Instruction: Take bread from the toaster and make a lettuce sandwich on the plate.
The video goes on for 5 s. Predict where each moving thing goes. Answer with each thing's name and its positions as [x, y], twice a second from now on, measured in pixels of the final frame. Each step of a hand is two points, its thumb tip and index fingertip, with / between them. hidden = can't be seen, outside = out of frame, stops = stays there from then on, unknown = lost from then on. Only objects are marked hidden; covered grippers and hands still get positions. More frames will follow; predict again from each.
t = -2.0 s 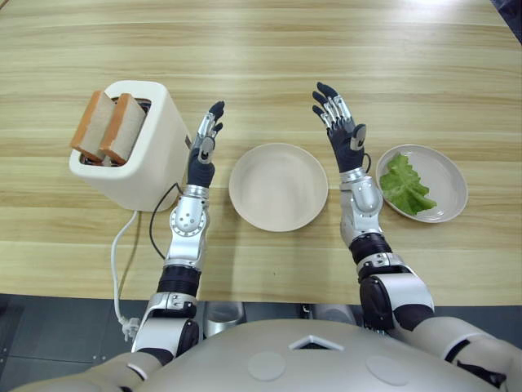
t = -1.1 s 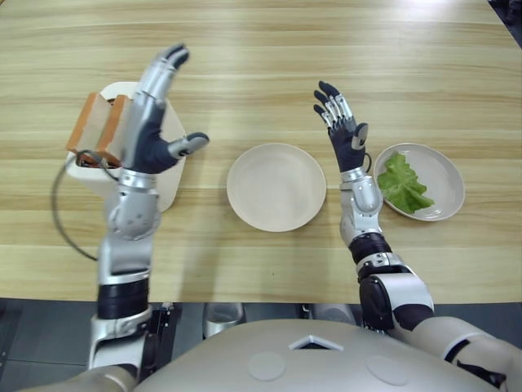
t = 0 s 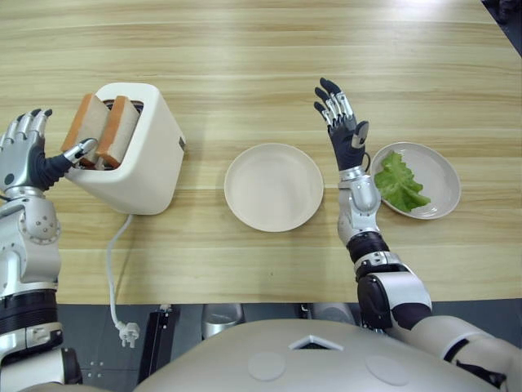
slice of white bread: [88, 132] [86, 125] [80, 100] [112, 80] [257, 102] [284, 193] [290, 192] [288, 184] [280, 168] [274, 174] [276, 176]
left robot hand: [95, 142]/[51, 111] [89, 138]/[67, 120] [75, 107]/[55, 89] [98, 83]/[79, 63] [236, 99]/[226, 74] [273, 176]/[272, 160] [281, 174]/[279, 160] [280, 167]/[277, 154] [270, 151]/[267, 138] [264, 153]/[260, 139] [259, 128]/[250, 105]
right robot hand: [365, 122]/[321, 78] [362, 123]/[317, 81] [358, 124]/[314, 82] [378, 127]/[346, 76] [431, 133]/[431, 63] [421, 193]/[449, 145] [410, 198]/[433, 154] [400, 204]/[415, 160] [396, 205]/[412, 162] [397, 204]/[411, 163] [403, 199]/[414, 168]

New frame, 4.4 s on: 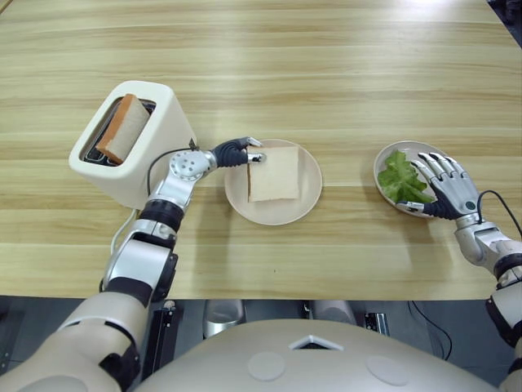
slice of white bread: [124, 131] [124, 131] [124, 131] [124, 131] [124, 131] [123, 129] [122, 127] [125, 124] [126, 123] [125, 119] [115, 108]
green lettuce leaf: [401, 180] [402, 178] [402, 176] [401, 175] [396, 168] [366, 150] [323, 129] [292, 145] [277, 152] [270, 163] [269, 176]
left robot hand: [265, 158]/[263, 145] [260, 133]/[252, 111] [255, 108]/[241, 77] [246, 100]/[231, 60] [196, 94]/[167, 33] [150, 105]/[110, 46] [125, 132]/[81, 96] [132, 131]/[102, 105] [128, 128]/[108, 112] [126, 122]/[107, 105] [112, 102]/[91, 84]
right robot hand: [396, 205]/[411, 162] [402, 200]/[413, 167] [407, 195]/[415, 172] [412, 187]/[415, 170] [408, 173]/[409, 157] [379, 154]/[379, 137] [338, 133]/[335, 115] [306, 144]/[302, 128] [290, 152]/[285, 136] [282, 162]/[277, 146] [281, 176]/[275, 161]

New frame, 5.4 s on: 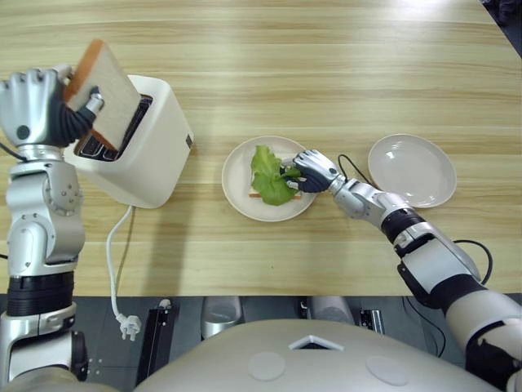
slice of white bread: [102, 96] [69, 65] [256, 118] [274, 158] [278, 160] [279, 164] [281, 168] [282, 172] [287, 169] [287, 167] [283, 167]
left robot hand: [95, 88]/[73, 71] [65, 61]/[38, 40] [247, 105]/[238, 82] [272, 136]/[268, 125] [277, 138]/[273, 128] [283, 140]/[278, 131] [288, 142]/[283, 134] [279, 106]/[266, 74] [256, 57]/[225, 8] [211, 66]/[207, 21] [219, 126]/[233, 84]
right robot hand: [286, 183]/[281, 167] [287, 180]/[280, 140] [321, 136]/[321, 78] [332, 179]/[318, 109] [308, 223]/[281, 163] [297, 222]/[271, 170] [286, 222]/[262, 177] [281, 223]/[260, 185] [285, 214]/[266, 174] [353, 149]/[313, 77] [368, 149]/[327, 77]

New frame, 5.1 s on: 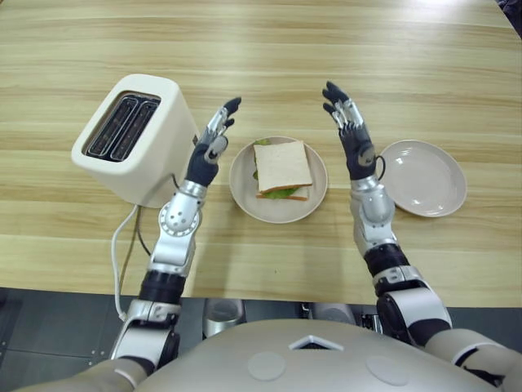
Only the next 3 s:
slice of white bread: [283, 178] [283, 178] [283, 178] [281, 172] [281, 161] [283, 149] [284, 136]
slice of white bread: [282, 167] [282, 167] [282, 167] [281, 161] [282, 151] [285, 136] [287, 122]
green lettuce leaf: [277, 172] [277, 172] [277, 172] [276, 167] [277, 156] [280, 142] [283, 128]
round beige plate: [279, 180] [279, 180] [279, 180] [277, 174] [278, 163] [280, 148] [283, 134]
left robot hand: [223, 140]/[240, 98] [258, 216]/[268, 201] [277, 274]/[282, 256] [265, 239]/[272, 224] [258, 208]/[263, 186] [254, 180]/[255, 143] [250, 151]/[247, 101]
right robot hand: [367, 154]/[328, 82] [314, 211]/[301, 203] [286, 278]/[280, 261] [287, 249]/[280, 232] [296, 216]/[284, 192] [312, 181]/[292, 145] [327, 146]/[300, 98]

